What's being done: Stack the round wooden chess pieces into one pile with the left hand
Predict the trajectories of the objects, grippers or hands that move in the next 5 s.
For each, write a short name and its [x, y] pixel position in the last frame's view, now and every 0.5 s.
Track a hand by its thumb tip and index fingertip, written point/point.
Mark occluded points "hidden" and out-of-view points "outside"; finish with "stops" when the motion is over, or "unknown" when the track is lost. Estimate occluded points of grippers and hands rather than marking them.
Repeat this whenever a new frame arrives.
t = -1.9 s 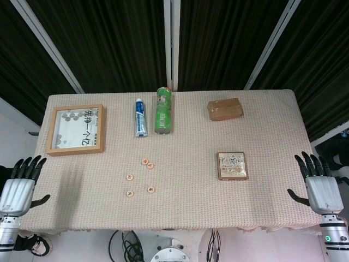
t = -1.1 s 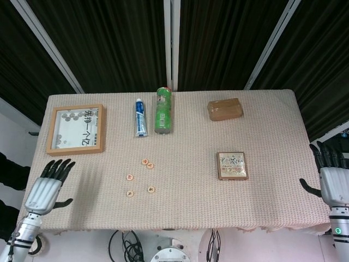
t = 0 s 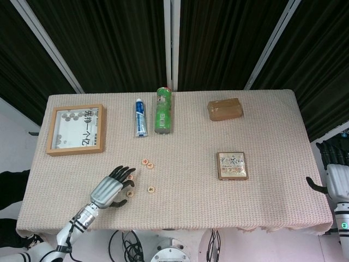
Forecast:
round wooden chess piece, dark character: [130, 193] [130, 193] [130, 193] [129, 192] [129, 184] [129, 179] [129, 178] [129, 177] [130, 177] hidden hidden
left robot hand: [127, 200]/[134, 186] [128, 199]/[132, 188] [129, 198]/[132, 189] [128, 196]/[131, 188] [128, 189]/[131, 180] [128, 183]/[131, 175] [128, 182]/[131, 174] [128, 181]/[132, 173] [129, 181]/[134, 171] [140, 191]/[146, 180] [147, 196]/[154, 186]

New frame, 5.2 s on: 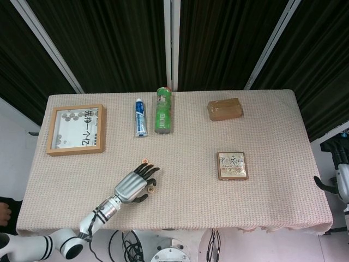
round wooden chess piece, dark character: [151, 189] [151, 189] [151, 191] [149, 191] [133, 174] [130, 177] [130, 176] [130, 177] [130, 177] hidden hidden
left robot hand: [148, 195]/[155, 185] [148, 194]/[154, 185] [148, 194]/[153, 187] [148, 194]/[152, 187] [131, 177]/[135, 170] [129, 181]/[133, 174] [128, 180]/[131, 172] [128, 181]/[133, 171] [129, 181]/[136, 169] [144, 182]/[152, 169] [151, 175]/[159, 164]
human hand: outside [8, 142]/[13, 143] outside outside outside outside outside outside [1, 181]/[4, 175] outside outside

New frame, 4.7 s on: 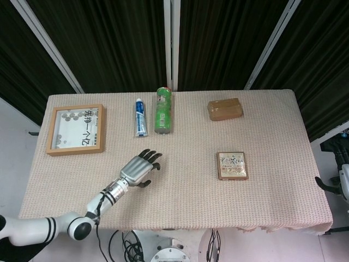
round wooden chess piece, red character: hidden [150, 165] [150, 165] [150, 166] [151, 166] [150, 168] [143, 172] [132, 175] stops
left robot hand: [151, 181]/[159, 169] [151, 171]/[158, 160] [149, 170]/[155, 162] [148, 170]/[153, 163] [149, 170]/[154, 163] [149, 172]/[152, 165] [142, 176]/[145, 168] [132, 180]/[135, 172] [130, 182]/[133, 174] [130, 181]/[133, 173] [130, 178]/[136, 167]
right robot hand: [315, 177]/[321, 144] [317, 177]/[321, 144] [318, 178]/[322, 144] [318, 178]/[322, 145] [318, 178]/[321, 144] [314, 179]/[320, 144] [310, 178]/[319, 145] stops

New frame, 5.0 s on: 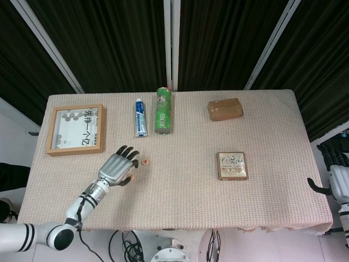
round wooden chess piece, red character: [145, 162] [145, 162] [145, 162] [145, 162] [145, 162] [145, 162] [145, 162] [141, 161] [132, 167] [128, 175] [130, 177]
left robot hand: [130, 178]/[136, 167] [143, 168]/[149, 157] [141, 166]/[146, 156] [141, 166]/[146, 157] [143, 166]/[146, 158] [144, 166]/[147, 159] [145, 166]/[147, 159] [141, 166]/[144, 158] [132, 172]/[135, 164] [128, 180]/[131, 172] [131, 181]/[133, 174]
right robot hand: [308, 179]/[317, 146] [308, 179]/[317, 146] [309, 178]/[319, 145] [310, 178]/[320, 145] [310, 179]/[320, 145] [311, 179]/[321, 145] [311, 179]/[320, 145] [310, 179]/[319, 145] [306, 178]/[314, 145] [302, 177]/[310, 144] [302, 178]/[310, 144]
human hand: outside [1, 161]/[6, 159] [2, 142]/[6, 138] outside outside outside [3, 165]/[8, 161] [9, 153]/[16, 151] outside outside outside

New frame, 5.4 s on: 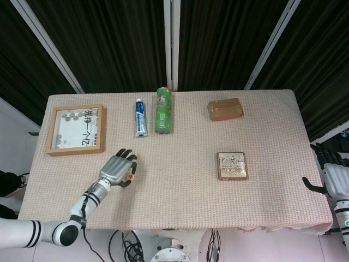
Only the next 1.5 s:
left robot hand: [131, 181]/[133, 174] [110, 180]/[109, 161] [89, 178]/[86, 148] [76, 177]/[71, 140]

